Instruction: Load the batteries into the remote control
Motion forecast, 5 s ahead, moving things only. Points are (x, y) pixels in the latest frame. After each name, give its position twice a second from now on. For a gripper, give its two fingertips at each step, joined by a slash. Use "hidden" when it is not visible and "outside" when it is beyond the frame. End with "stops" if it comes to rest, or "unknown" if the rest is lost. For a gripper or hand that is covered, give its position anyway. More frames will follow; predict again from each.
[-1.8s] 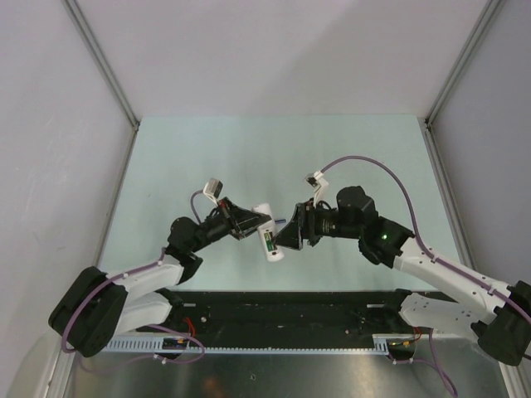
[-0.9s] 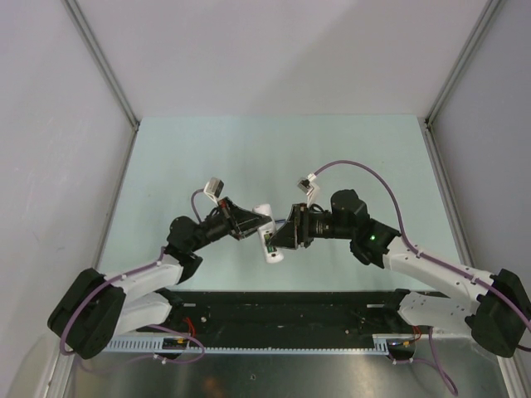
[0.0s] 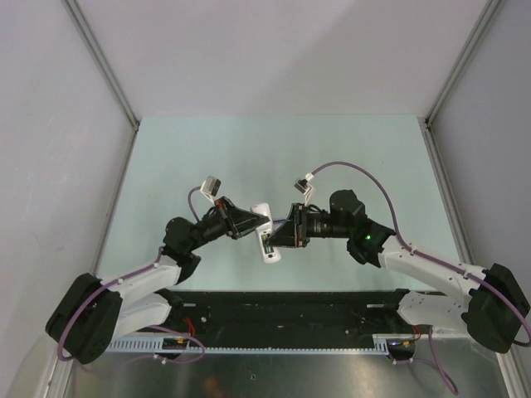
white remote control: (266, 233) (265, 234) (257, 239) (247, 245) (245, 247) (245, 247) stops
green battery: (266, 243) (265, 245) (257, 250) (249, 256) (247, 257) (247, 257) (247, 257) (247, 257) (247, 259) stops
robot's left gripper: (270, 218)/(269, 217) (270, 217)/(269, 216) (256, 225)/(257, 225) (249, 231)/(251, 231) (248, 232)/(250, 232) (248, 232)/(250, 232) (248, 232)/(250, 232) (248, 233)/(250, 233) (250, 233)/(251, 234) (249, 236)/(251, 237) (249, 237)/(250, 238)
robot's right gripper: (264, 243)/(265, 242) (267, 235)/(277, 233) (291, 220)/(304, 219) (275, 229)/(291, 223) (274, 224)/(293, 215) (271, 224)/(289, 218) (275, 221)/(286, 218) (276, 222)/(286, 218) (277, 220)/(286, 214) (282, 212)/(288, 202) (282, 215)/(286, 205)

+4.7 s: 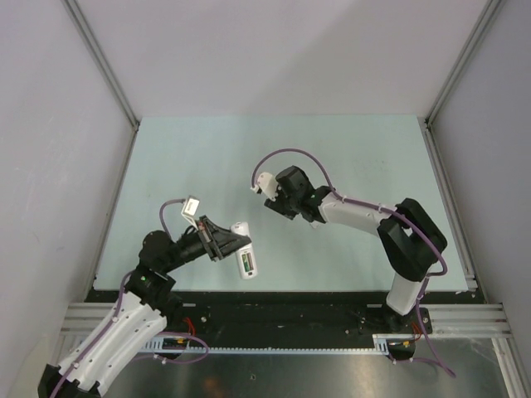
robot's right gripper: (283, 209)/(288, 198) (282, 220)/(286, 210) (285, 227)/(289, 217) (286, 227)/(292, 215) (279, 220)/(293, 199) (283, 191)/(302, 192) (284, 170)/(305, 182) (284, 207)/(292, 212) (288, 220)/(297, 226) (286, 219)/(293, 223) (291, 216)/(299, 221)

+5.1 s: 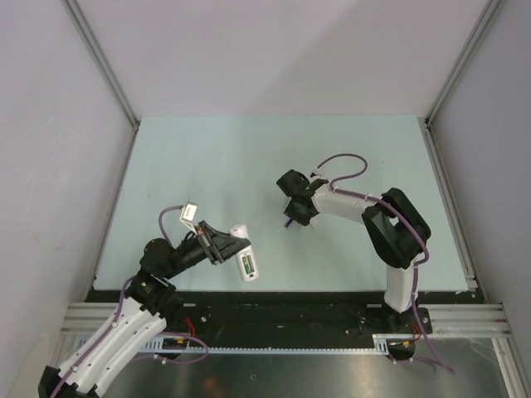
white remote control: (245, 253) (245, 253) (244, 254) (249, 250) (256, 235) (259, 224) (256, 218) stops
green battery: (246, 265) (246, 265) (246, 265) (250, 260) (258, 245) (261, 234) (260, 227) stops
blue battery: (289, 222) (289, 222) (290, 223) hidden hidden hidden hidden hidden hidden hidden (279, 250)
robot's left gripper: (248, 239)/(249, 240) (248, 239)/(249, 240) (248, 240)/(249, 241) (253, 236)/(254, 236) (261, 219)/(262, 219) (262, 209)/(263, 208) (258, 202)/(258, 201) stops
robot's right gripper: (292, 216)/(299, 221) (292, 217)/(296, 219) (294, 219)/(294, 219) (290, 191)/(290, 191) (276, 219)/(276, 219) (266, 215)/(266, 215) (264, 214)/(264, 214) (263, 213)/(263, 213) (264, 218)/(264, 218) (265, 220)/(270, 217) (265, 217)/(276, 212)

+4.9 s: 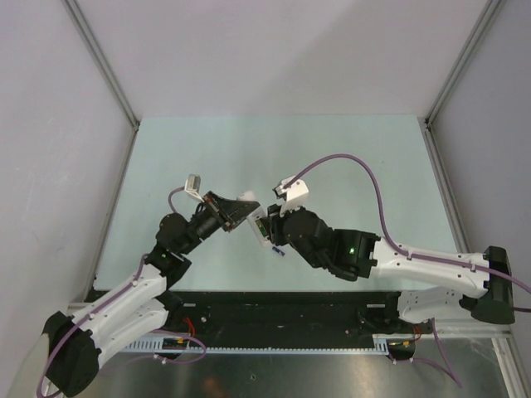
white remote control: (257, 218) (258, 226) (251, 233) (247, 237) (246, 238) (246, 238) (246, 239) (248, 236) (256, 224) stops
green battery: (261, 227) (260, 235) (254, 244) (249, 248) (248, 249) (248, 249) (248, 250) (251, 246) (259, 234) stops
robot's left gripper: (258, 204)/(258, 202) (258, 211)/(259, 210) (247, 219)/(248, 219) (246, 222)/(246, 222) (245, 222)/(245, 222) (245, 223)/(245, 223) (245, 223)/(245, 223) (249, 221)/(249, 221) (257, 209)/(258, 208) stops
robot's right gripper: (265, 217)/(273, 214) (297, 199)/(313, 196) (281, 253)/(296, 247) (268, 249)/(278, 243) (273, 245)/(280, 239) (273, 250)/(279, 245) (275, 246)/(275, 246) (291, 204)/(291, 204) (269, 216)/(269, 216) (259, 213)/(259, 213) (259, 215)/(259, 215)

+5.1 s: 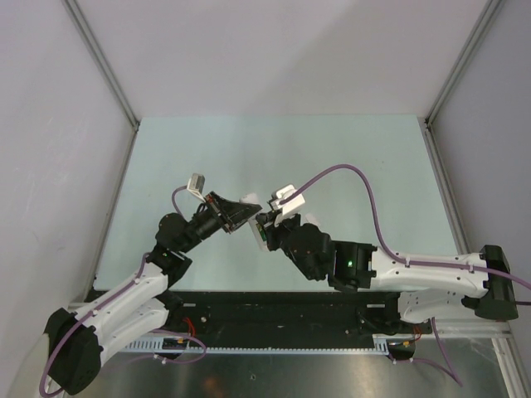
robot's right gripper: (260, 215)/(260, 215) (261, 220)/(261, 220) (262, 223)/(262, 223) (257, 226)/(264, 222) (253, 227)/(270, 217) (271, 199)/(295, 194) (266, 208)/(282, 209) (259, 221)/(272, 224) (257, 219)/(269, 225) (256, 218)/(265, 223) (258, 218)/(264, 222)

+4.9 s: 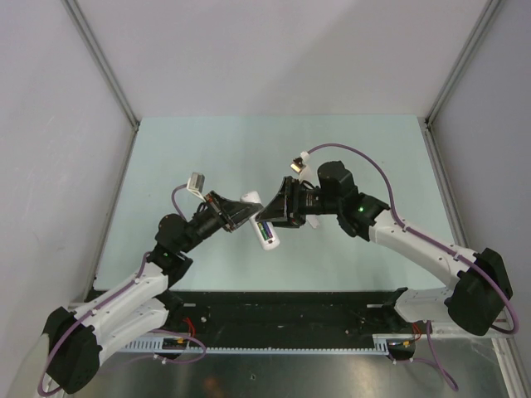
robot's right gripper: (257, 218)/(264, 222) (258, 222)/(263, 225) (257, 223)/(261, 225) (255, 225)/(260, 227) (253, 233)/(259, 236) (251, 238)/(261, 243) (252, 227)/(263, 232) (258, 221)/(264, 225) stops

